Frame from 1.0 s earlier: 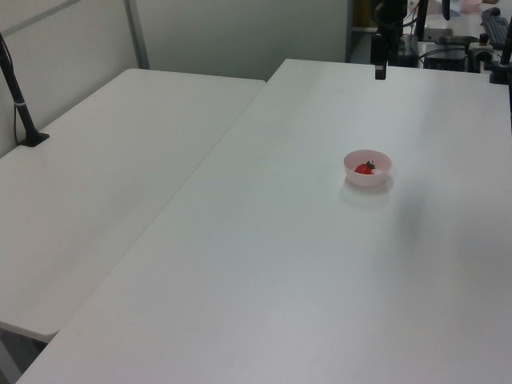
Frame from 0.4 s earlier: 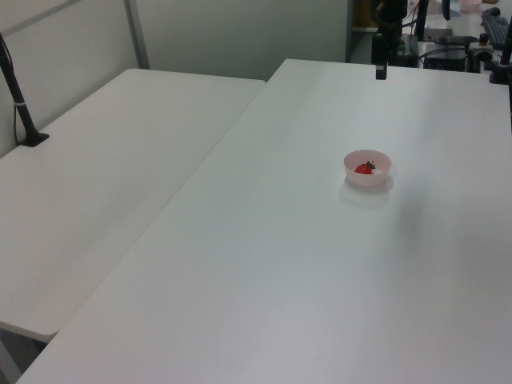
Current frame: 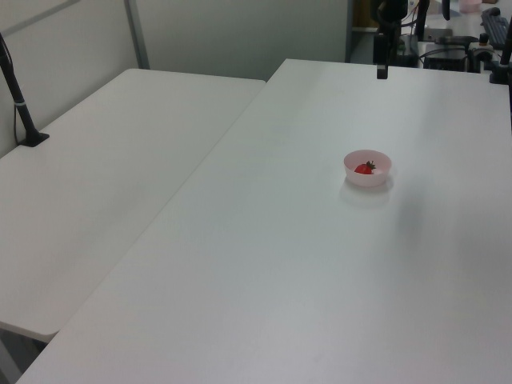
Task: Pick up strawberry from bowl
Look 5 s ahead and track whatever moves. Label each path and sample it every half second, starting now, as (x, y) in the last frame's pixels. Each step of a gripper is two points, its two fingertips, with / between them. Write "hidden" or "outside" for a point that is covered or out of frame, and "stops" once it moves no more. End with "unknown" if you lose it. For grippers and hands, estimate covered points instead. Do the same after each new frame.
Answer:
red strawberry: (365, 170) (365, 170) (365, 170) (365, 170) (365, 170) (365, 170) (364, 169) (361, 161) (357, 136) (354, 122) (351, 126)
gripper: (391, 60)/(382, 78) (387, 63)/(386, 80) (367, 90)/(377, 106) (363, 122)/(379, 137) (363, 149)/(377, 160) (360, 160)/(374, 171) (357, 166)/(369, 176) (359, 161)/(369, 169) (358, 134)/(367, 142) (354, 110)/(358, 119) (355, 122)/(356, 131)

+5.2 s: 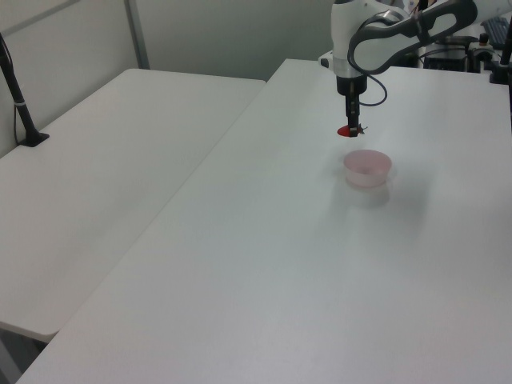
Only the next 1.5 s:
red strawberry: (350, 131) (341, 138) (340, 142) (340, 142)
gripper: (353, 127)/(354, 135) (345, 133)/(344, 143) (344, 121)/(342, 138) (353, 90)/(346, 110)

